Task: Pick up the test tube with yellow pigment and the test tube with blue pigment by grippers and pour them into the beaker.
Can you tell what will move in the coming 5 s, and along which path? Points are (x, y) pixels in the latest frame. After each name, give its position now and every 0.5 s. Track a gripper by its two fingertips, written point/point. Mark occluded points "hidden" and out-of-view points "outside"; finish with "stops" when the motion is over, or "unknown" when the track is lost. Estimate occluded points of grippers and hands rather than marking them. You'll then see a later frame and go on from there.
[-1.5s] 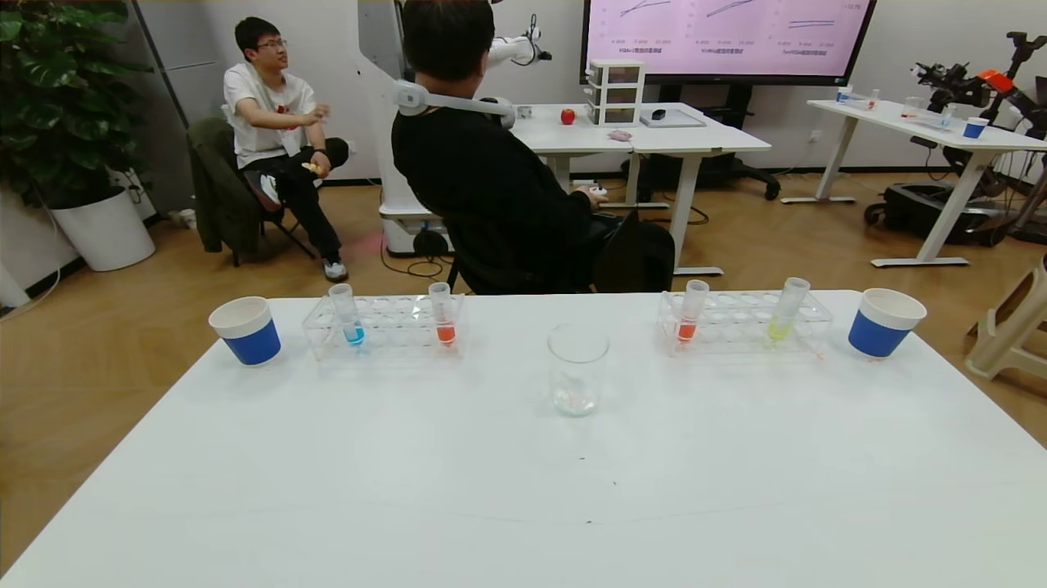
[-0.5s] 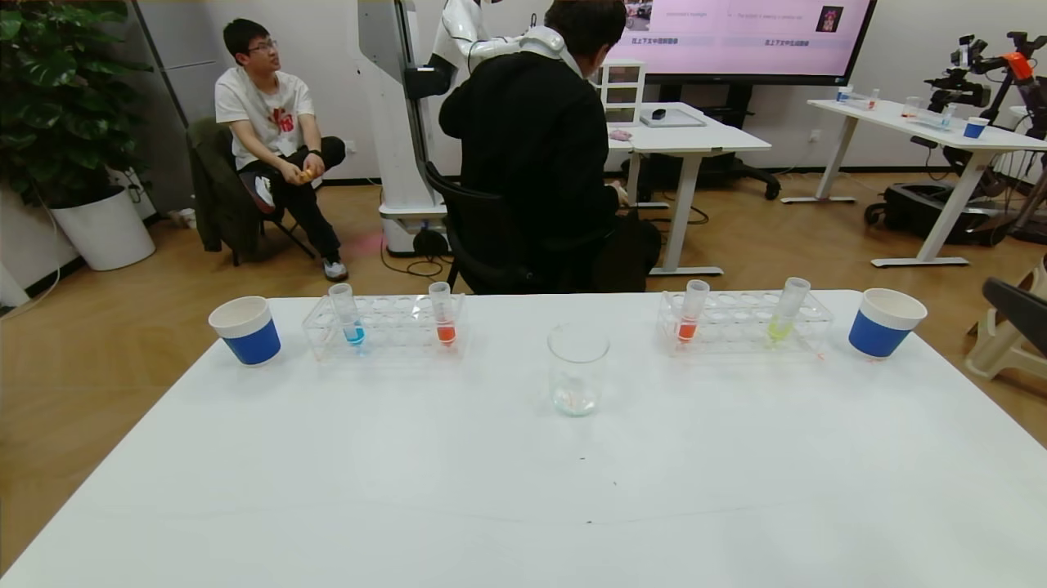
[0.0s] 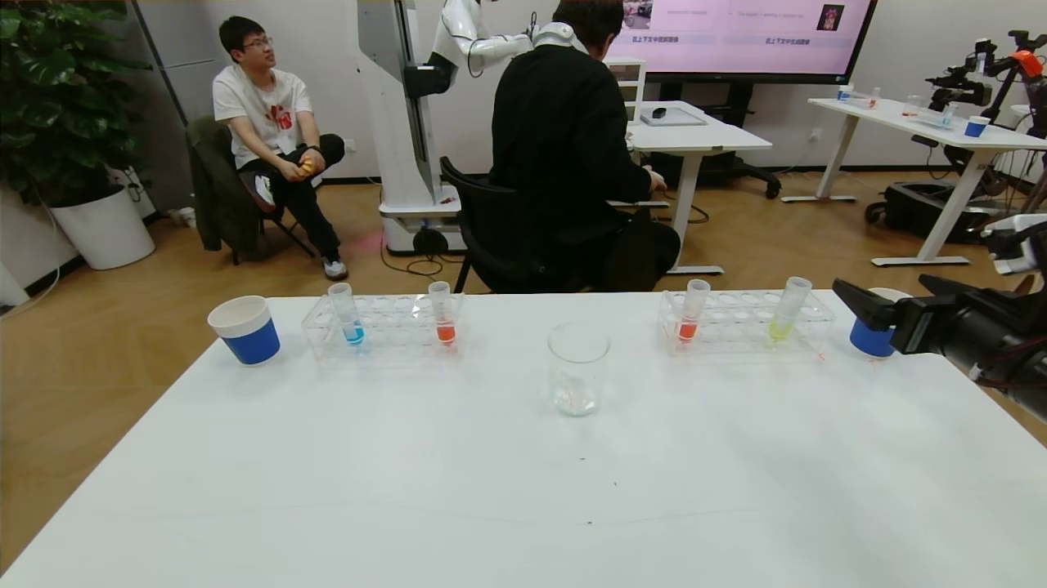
test tube with yellow pigment: (787, 312) (787, 312) (787, 312) (787, 312) (790, 311) (802, 294) (825, 256) (797, 234) (685, 229) (621, 246) (603, 263)
right gripper: (834, 283)/(921, 278) (802, 287)/(880, 282) (770, 291)/(839, 287) (755, 285)/(819, 282) (769, 281)/(809, 281) (787, 264)/(815, 266) (808, 226)/(840, 227) (779, 203)/(811, 203) (658, 207)/(689, 194) (592, 239)/(613, 215) (571, 266)/(586, 238)

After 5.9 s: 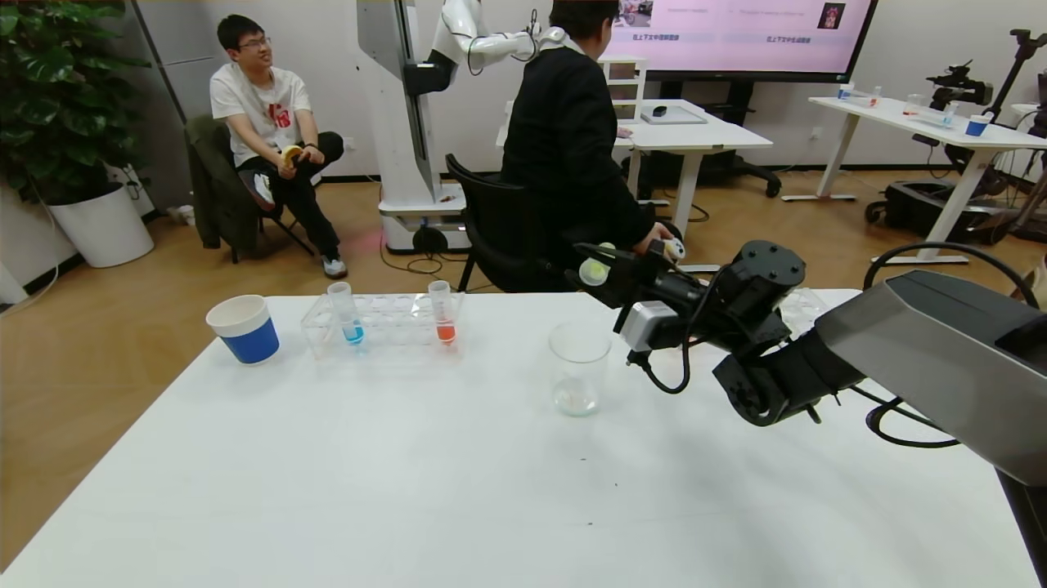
test tube with yellow pigment: (599, 265) (596, 278) (597, 285) (597, 288) (603, 281) (600, 272) (622, 241) (679, 217) (742, 228) (795, 236) (842, 242)
right gripper: (566, 274)/(574, 245) (564, 291)/(570, 265) (564, 300)/(569, 278) (564, 305)/(568, 283) (569, 299)/(572, 278) (566, 289)/(570, 268) (587, 241)/(604, 217) (647, 195)/(676, 175) (719, 193)/(751, 187) (777, 198)/(809, 197) (825, 207)/(856, 206)

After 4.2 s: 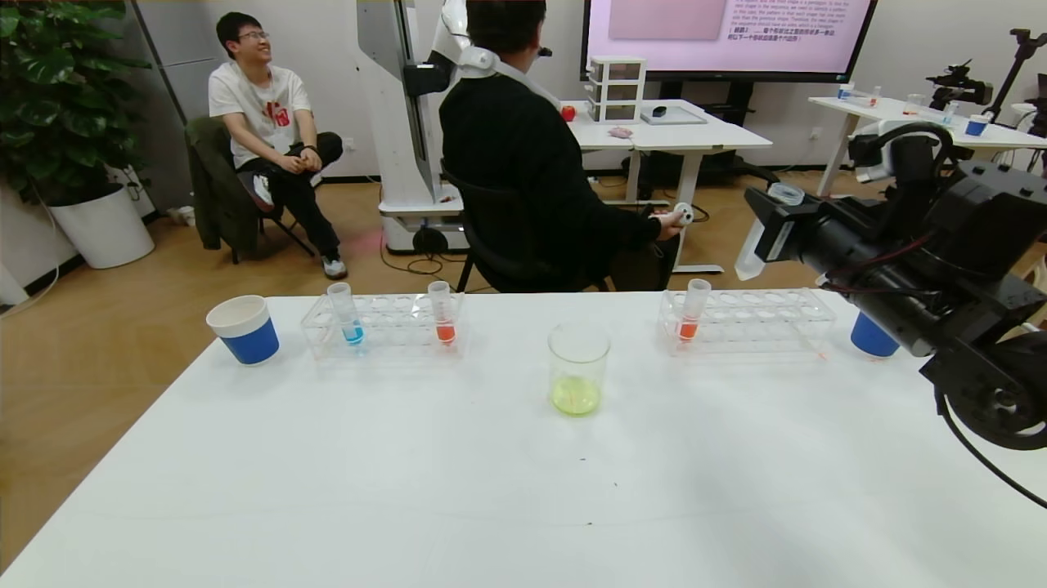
test tube with yellow pigment: (767, 232) (814, 238) (861, 244) (905, 251) (900, 269) (891, 295) (885, 314) stops
right gripper: (748, 193)/(780, 191) (796, 202)/(828, 201) (845, 211)/(875, 210) (890, 220)/(919, 220) (884, 236)/(913, 237) (868, 255)/(911, 256) (854, 246)/(929, 244) (874, 195)/(959, 193) (893, 144)/(990, 141) (1014, 70)/(1045, 70) outside

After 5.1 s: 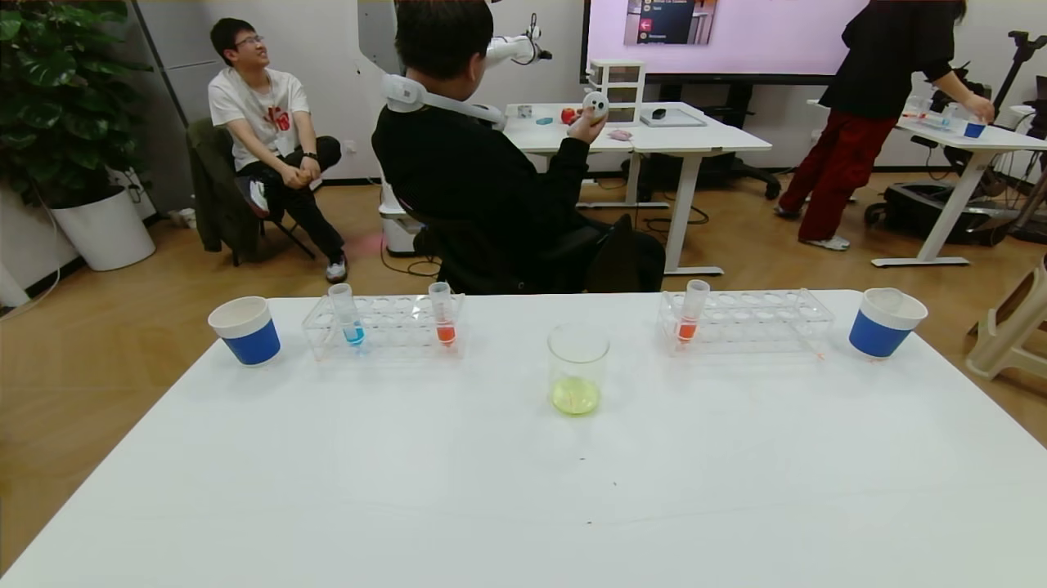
left gripper: outside outside outside outside outside outside (0, 400)/(75, 394) (158, 261)/(259, 265) (246, 300)/(330, 302) (290, 312)/(362, 312) (307, 298)/(373, 297)

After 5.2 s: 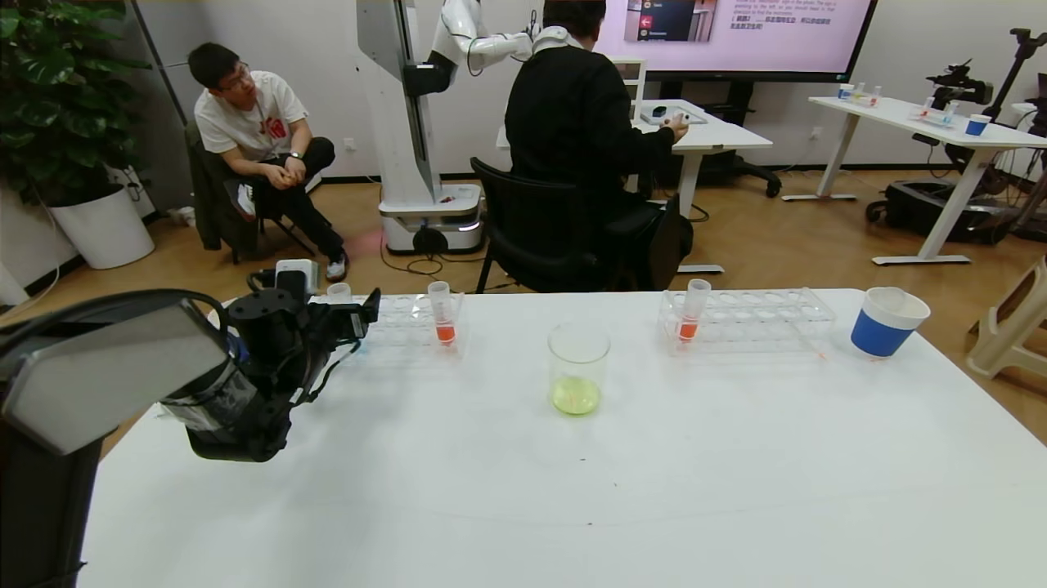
test tube with blue pigment: (347, 317) (347, 317) (346, 307) (354, 276) (412, 258) (470, 240) (527, 238) (551, 269) (555, 284) (555, 278) (544, 278)
left gripper: (314, 292)/(378, 291) (329, 292)/(360, 289) (331, 282)/(357, 279) (342, 253)/(370, 249) (406, 234)/(435, 237) (470, 216)/(500, 225) (535, 215)/(565, 231) (567, 244)/(586, 272) (583, 265)/(587, 294) (583, 266)/(585, 294) (570, 268)/(573, 293)

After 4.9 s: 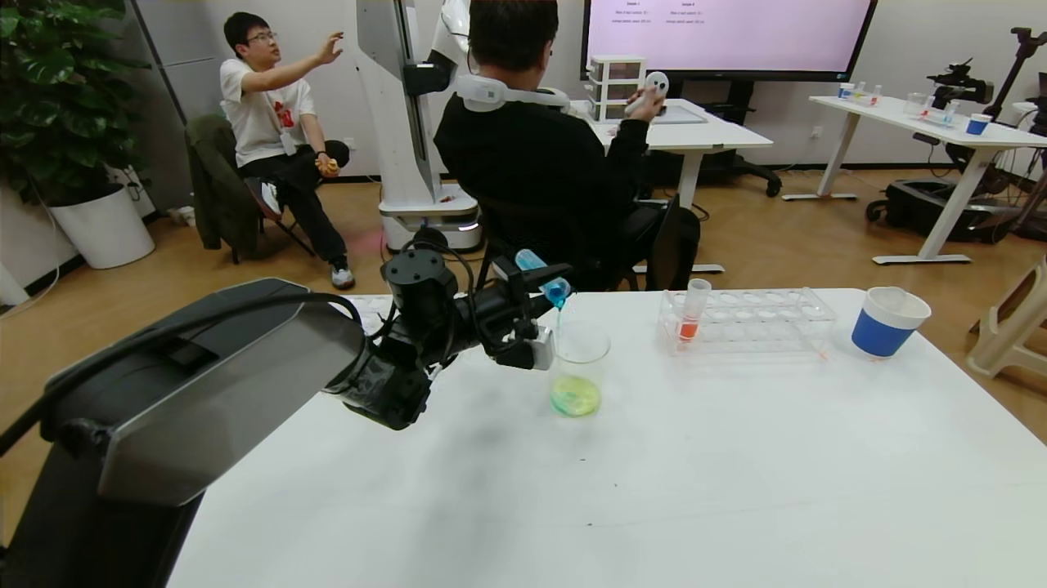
test tube with blue pigment: (543, 278) (549, 278) (547, 278) (549, 279) (521, 265) hidden hidden (311, 224) (232, 245) (216, 269) (228, 292)
left gripper: (569, 268)/(573, 292) (577, 271)/(577, 295) (578, 277)/(573, 298) (579, 276)/(575, 299) (531, 245)/(548, 262) (477, 229)/(508, 233) (436, 203)/(468, 203) (322, 191)/(355, 190) (215, 216)/(246, 212) (195, 237)/(231, 233) (203, 256)/(247, 252)

